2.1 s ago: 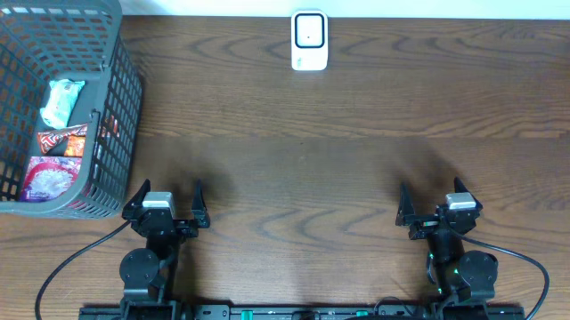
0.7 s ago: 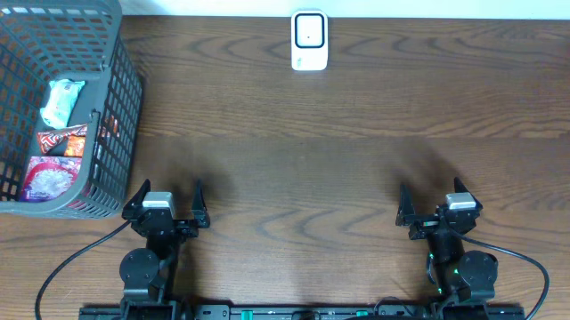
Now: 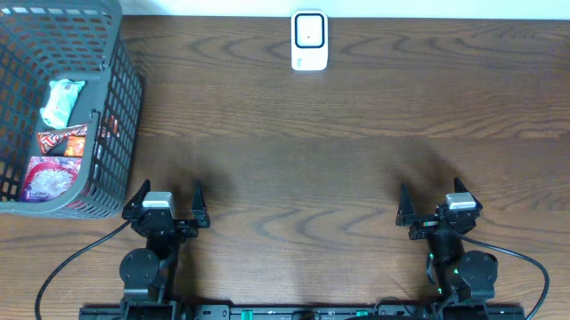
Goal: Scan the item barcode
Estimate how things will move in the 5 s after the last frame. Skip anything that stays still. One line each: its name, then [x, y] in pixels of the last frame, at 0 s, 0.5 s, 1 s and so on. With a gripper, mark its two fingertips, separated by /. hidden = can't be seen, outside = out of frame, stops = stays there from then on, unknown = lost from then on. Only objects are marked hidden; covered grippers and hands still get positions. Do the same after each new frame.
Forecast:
robot's left gripper: [150, 182]/[197, 182] [150, 182]/[197, 182] [183, 182]/[219, 186] [147, 160]/[187, 174] [30, 56]/[90, 24] outside/[2, 62] outside/[30, 94] [44, 169]/[82, 156] [60, 186]/[96, 174] [59, 186]/[90, 176] [70, 187]/[72, 186]

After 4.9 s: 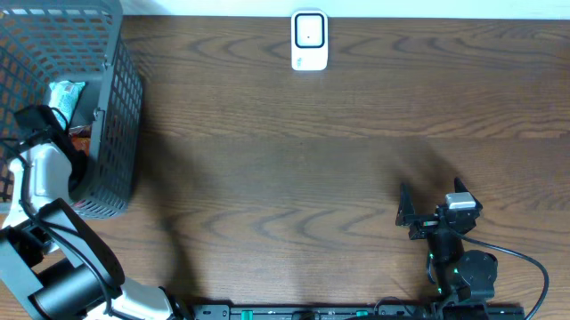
pink and purple packet: [52, 180] [48, 173] [139, 141] [229, 109] [305, 91] [315, 118] [314, 123] stops
robot's left gripper: [62, 192]/[78, 184] [46, 160]/[48, 158] outside [205, 18]/[207, 17] [317, 90]/[319, 90] [308, 114]/[327, 107] [279, 48]/[321, 42] [0, 46]/[55, 19] outside/[46, 67] [40, 114]/[85, 96] [61, 140]/[96, 114]

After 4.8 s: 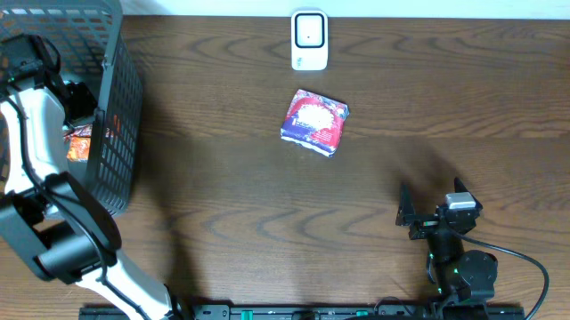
pink and purple packet: [314, 123] [314, 123] [314, 123] [314, 123] [314, 123] [314, 123] [314, 123] [322, 123] [329, 124] [335, 124] [335, 124]
small orange pack: [78, 148] [78, 148] hidden hidden hidden [223, 46] [256, 106] [263, 111] [271, 116] [277, 119] [279, 117]
red candy bar: [74, 136] [74, 136] hidden hidden hidden [64, 142] stops
robot's left gripper: [42, 131]/[84, 110] [76, 148]/[104, 118] [89, 150]/[94, 144] [56, 107]/[58, 104] [33, 5]/[36, 2] [229, 51]/[233, 51] [259, 102]/[262, 102] [293, 133]/[296, 134] [281, 121]/[284, 123] [271, 112]/[281, 114] [275, 102]/[288, 104]

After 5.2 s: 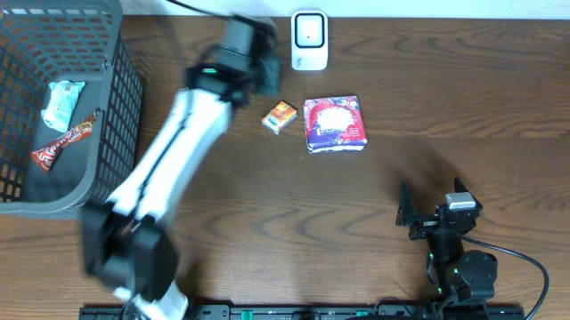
red candy bar: [64, 142] hidden [64, 142] [64, 142] [63, 134] [59, 94] [55, 54] [65, 24] [138, 37] [250, 76] [294, 110]
robot's left gripper: [242, 55]/[267, 57] [70, 14]/[127, 9] outside/[36, 44] [31, 91]/[76, 101] [39, 123]/[78, 131] [51, 140]/[82, 145] [74, 142]/[76, 142] [44, 40]/[46, 40] [159, 24]/[160, 24] [266, 80]/[267, 80] [294, 117]/[295, 117]

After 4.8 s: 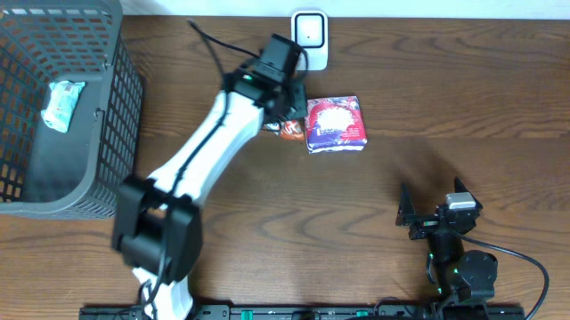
red candy bar: [291, 107] [297, 115] stops
robot's left gripper: [292, 108]/[294, 107] [295, 115]/[297, 115] [297, 117]/[299, 117] [293, 109]/[306, 107] outside [1, 4]/outside [8, 72]/[28, 69] [50, 90]/[67, 91] [58, 97]/[77, 100] [55, 98]/[76, 101] [51, 99]/[71, 102]

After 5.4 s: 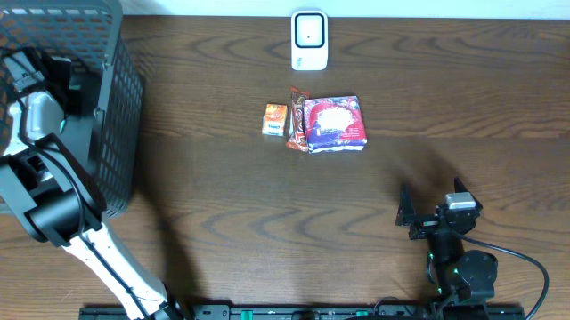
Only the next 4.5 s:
light teal packet: [61, 106] [61, 114] hidden [175, 57] [211, 89] [244, 116] [253, 122] stops
robot's left gripper: [49, 106]/[70, 108] [60, 114]/[64, 114] [24, 33]/[31, 32] [140, 46]/[145, 43] [231, 90]/[236, 89] [241, 122]/[245, 121] [247, 120]/[257, 117] [236, 99]/[262, 90] [163, 146]/[214, 125] [144, 188]/[198, 165]

